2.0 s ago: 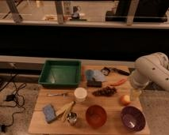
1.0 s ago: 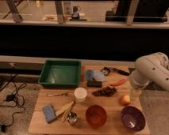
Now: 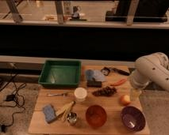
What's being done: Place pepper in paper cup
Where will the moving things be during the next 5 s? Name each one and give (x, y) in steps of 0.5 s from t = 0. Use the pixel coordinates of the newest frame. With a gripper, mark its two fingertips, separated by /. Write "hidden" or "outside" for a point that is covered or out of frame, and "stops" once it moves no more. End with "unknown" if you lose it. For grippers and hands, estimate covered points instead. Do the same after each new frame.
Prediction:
robot's right gripper: (132, 99)/(127, 80) (132, 99)/(127, 80) (132, 99)/(127, 80) (131, 97)/(127, 78) (128, 95)/(122, 76) (122, 91)/(117, 73) (118, 87)/(116, 70) (118, 86)/(116, 71) (119, 85)/(118, 71) (118, 85)/(117, 71) (121, 84)/(119, 71)

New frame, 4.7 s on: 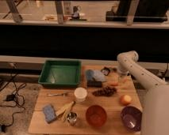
red chili pepper: (119, 83) (119, 83) (119, 83) (119, 83) (119, 83) (119, 83) (119, 83) (119, 82) (119, 80) (119, 78) (119, 77)
robot's right gripper: (119, 84)/(117, 71) (122, 85)/(119, 72) (120, 86)/(118, 73) (119, 86)/(117, 73) (118, 86)/(117, 74) (120, 88)/(119, 77) (121, 85)/(121, 80) (121, 83)/(121, 82) (121, 83)/(121, 81) (121, 80)/(121, 79) (121, 80)/(121, 78)

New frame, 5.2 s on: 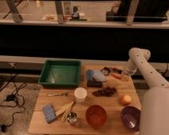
red chili pepper: (119, 77) (118, 77) (118, 78) (118, 78) (118, 80) (117, 82) (115, 85) (114, 86) (113, 84) (113, 82) (106, 83)
robot's right gripper: (122, 79)/(121, 78) (122, 79)/(122, 78) (122, 80)/(122, 79) (122, 80)/(122, 79) (120, 82)/(120, 81) (121, 84)/(120, 83) (120, 89)/(119, 87) (120, 89)/(119, 87) (119, 90)/(119, 88) (117, 88)/(117, 86) (111, 90)/(110, 88)

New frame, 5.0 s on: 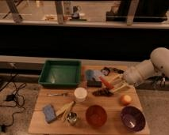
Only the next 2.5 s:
red chili pepper: (106, 83) (103, 85) (103, 85) (94, 89) (84, 94) (74, 98)
robot's right gripper: (111, 90)/(110, 88) (108, 92)/(107, 90) (108, 92)/(107, 90) (107, 94)/(106, 91) (94, 100)/(93, 98) (76, 106)/(76, 104)

